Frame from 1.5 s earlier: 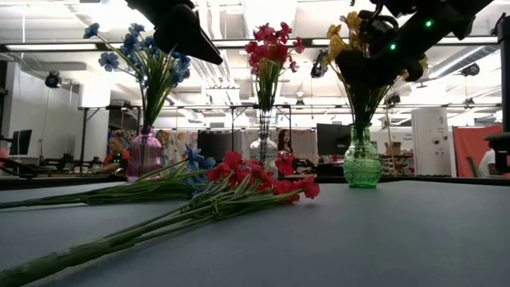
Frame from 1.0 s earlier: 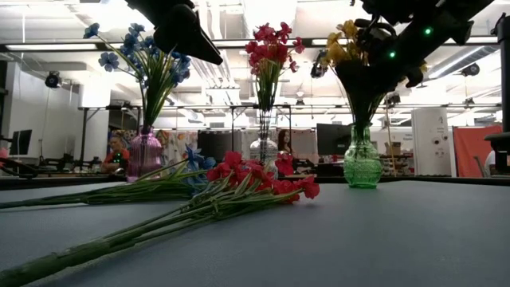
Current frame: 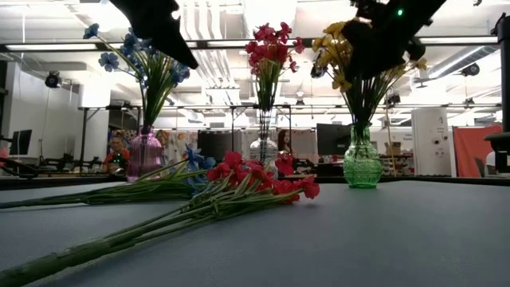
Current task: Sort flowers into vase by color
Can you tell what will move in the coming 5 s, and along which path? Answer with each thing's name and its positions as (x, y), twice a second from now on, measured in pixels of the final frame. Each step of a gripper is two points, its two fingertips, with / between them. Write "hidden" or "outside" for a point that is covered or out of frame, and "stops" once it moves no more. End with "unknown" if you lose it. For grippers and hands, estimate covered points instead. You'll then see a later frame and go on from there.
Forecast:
blue flower bunch: (131, 187) (131, 187) (131, 187) (132, 184) (137, 169) (141, 154) (145, 142) hidden (170, 14) (165, 36) (166, 55)
red flower bunch: (195, 210) (195, 210) (195, 210) (196, 211) (201, 212) (206, 213) stops
robot's left gripper: (193, 65)/(196, 67) (168, 72)/(168, 63) (98, 92)/(95, 76) (70, 150)/(57, 153) (90, 192)/(83, 201) (85, 203)/(85, 204) (96, 119)/(96, 119) outside (172, 13)/(172, 13) (165, 46)/(165, 46) (172, 62)/(172, 62)
robot's right gripper: (347, 78)/(361, 78) (354, 63)/(367, 64) (371, 51)/(381, 56) (384, 37)/(389, 47) (405, 32)/(405, 44) (423, 48)/(422, 58) (426, 48)/(422, 58) outside/(371, 3) outside (347, 6)/(345, 21) (327, 29)/(331, 38)

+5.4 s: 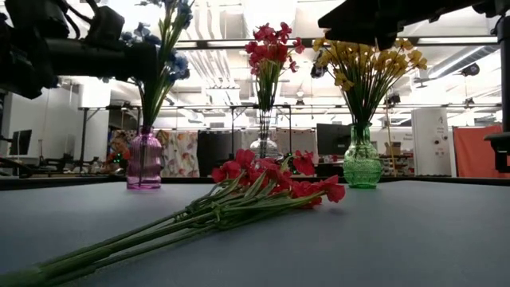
blue flower bunch: (163, 57) (164, 60) (165, 65) (168, 71) (171, 76) (172, 77) (172, 78) (170, 81) stops
robot's left gripper: (162, 63)/(162, 63) (163, 68)/(163, 68) (164, 69)/(164, 69) (170, 82)/(170, 82) (171, 89)/(171, 89) (171, 89)/(172, 89) (172, 89)/(172, 89) (170, 93)/(170, 93) (166, 97)/(166, 97) stops

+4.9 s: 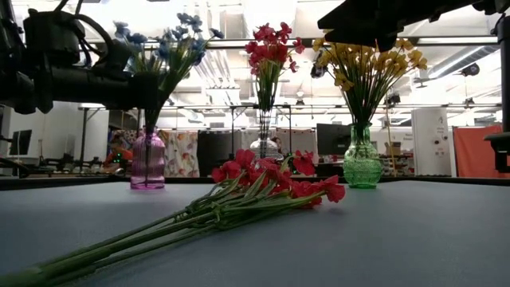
blue flower bunch: (143, 88) (140, 88) (139, 88) (139, 88) (139, 88) (139, 88) (139, 88) (138, 88) (137, 89) (135, 89) (133, 90)
robot's left gripper: (166, 96)/(167, 96) (165, 96)/(171, 96) (165, 99)/(172, 100) (165, 99)/(172, 100) (165, 99)/(172, 100) (165, 99)/(172, 100) (165, 100)/(172, 101) (164, 101)/(173, 102) (164, 105)/(174, 106) (164, 115)/(173, 116) (161, 112)/(170, 113)

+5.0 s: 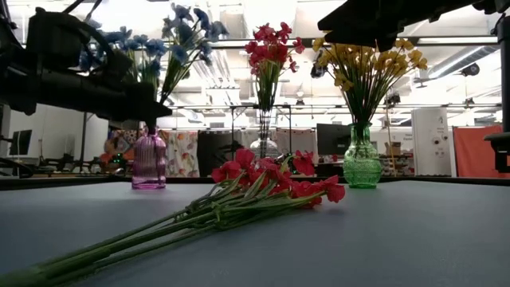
robot's left gripper: (161, 112)/(170, 113) (159, 108)/(170, 109) (152, 102)/(166, 104) (151, 88)/(166, 89) (160, 64)/(176, 69) (157, 68)/(174, 74) (157, 68)/(174, 74) (159, 69)/(175, 75) (159, 71)/(175, 77) (169, 79)/(183, 84) (166, 82)/(168, 83)
robot's right gripper: (320, 27)/(326, 38) (321, 27)/(326, 38) (321, 29)/(326, 39) (321, 29)/(327, 40) (321, 30)/(327, 40) (320, 35)/(326, 43) (321, 43)/(328, 54) stops

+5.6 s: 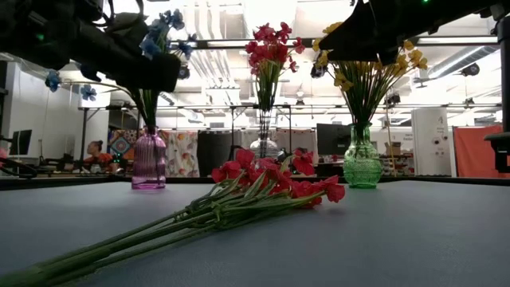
red flower bunch: (210, 214) (210, 214) (210, 214) (210, 214) (210, 214) (210, 214) (210, 214) (208, 214) (202, 213) (195, 212) (204, 189)
robot's left gripper: (159, 83)/(160, 83) (157, 84)/(158, 84) (154, 89)/(156, 89) (150, 89)/(161, 89) (146, 73)/(163, 75) (143, 51)/(156, 50) outside (182, 41)/(190, 17) (202, 119)/(232, 113) (200, 189)/(239, 210) (174, 203)/(185, 210)
robot's right gripper: (322, 47)/(328, 56) (324, 54)/(331, 62) (324, 54)/(331, 62) (324, 55)/(331, 63) (324, 55)/(331, 63) outside/(335, 12) (480, 35)/(464, 70) outside outside outside outside

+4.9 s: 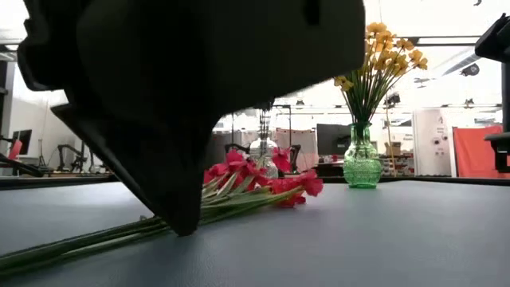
red flower bunch: (190, 212) (264, 99) (309, 8) (241, 8) (190, 2) (203, 3) (216, 4) (233, 4) (257, 7) (254, 15) (257, 22)
robot's left gripper: (173, 202)/(192, 213) (231, 98)/(231, 98) outside outside outside outside outside outside outside (185, 3)/(189, 2) outside
robot's right gripper: outside outside/(491, 64) (432, 32)/(398, 47) (404, 30)/(376, 44) outside outside outside outside outside (240, 5)/(240, 5) (248, 28)/(249, 28)

